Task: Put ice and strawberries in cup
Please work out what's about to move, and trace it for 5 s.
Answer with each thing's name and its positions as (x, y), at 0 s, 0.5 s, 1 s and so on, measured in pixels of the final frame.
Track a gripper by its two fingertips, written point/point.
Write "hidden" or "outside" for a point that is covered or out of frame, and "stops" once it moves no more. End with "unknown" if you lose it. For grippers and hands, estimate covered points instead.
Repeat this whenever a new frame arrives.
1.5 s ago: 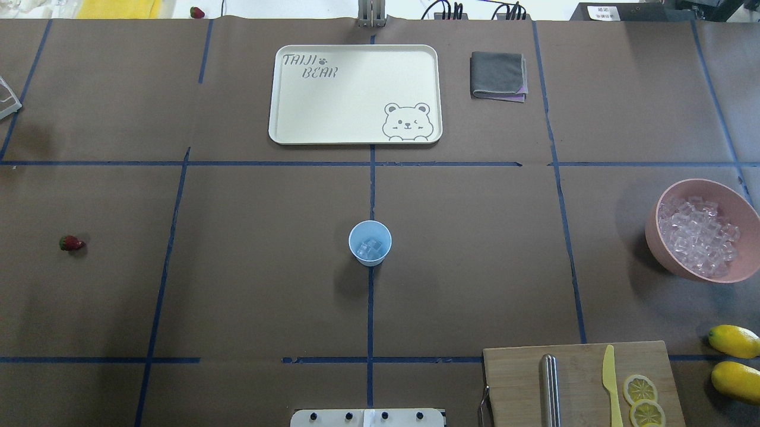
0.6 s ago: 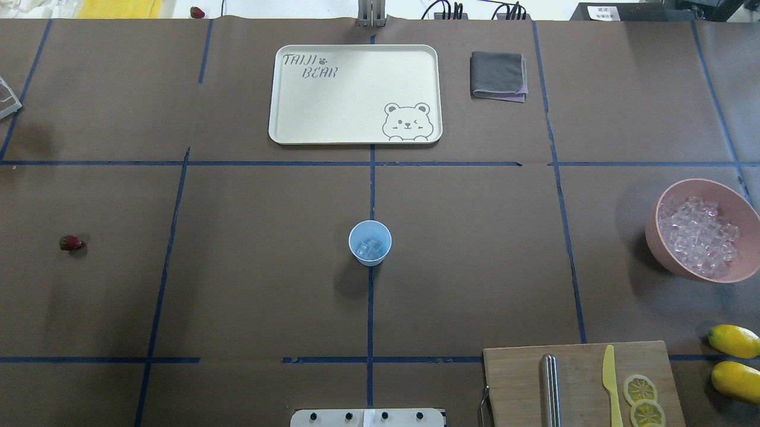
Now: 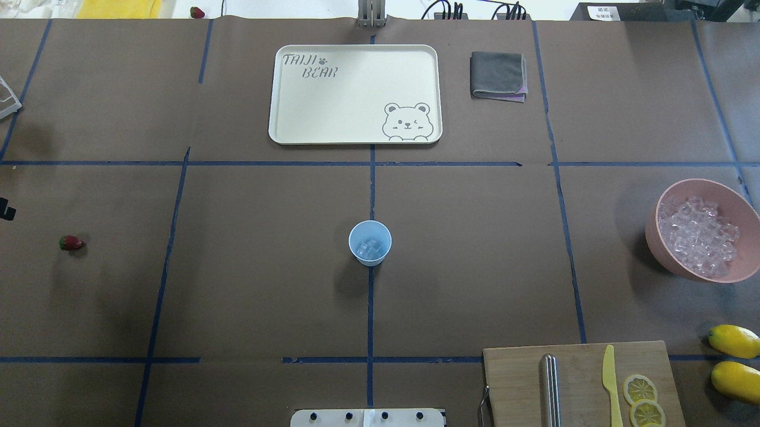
red strawberry: (72, 243) (72, 243) (72, 243) (72, 243) (72, 243) hidden hidden (85, 247) (96, 240) hidden hidden
black robot gripper: (13, 215)/(0, 208) (43, 221)/(21, 215) (73, 227)/(42, 222) (81, 235)/(51, 230) (85, 239)/(56, 235) (86, 242)/(58, 239) (83, 245)/(64, 244) (89, 249)/(75, 247) (100, 242)/(85, 239) (179, 229)/(163, 227) (272, 220)/(255, 220)

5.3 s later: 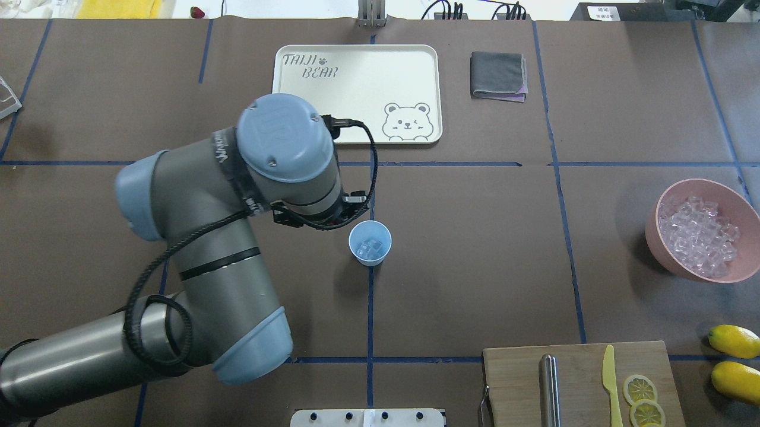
black robot gripper: (336, 218)/(319, 218) (381, 222)/(362, 222) (375, 227)/(344, 227) (315, 222)/(283, 221) (182, 198)/(154, 190) (81, 180)/(55, 167) outside outside outside outside outside

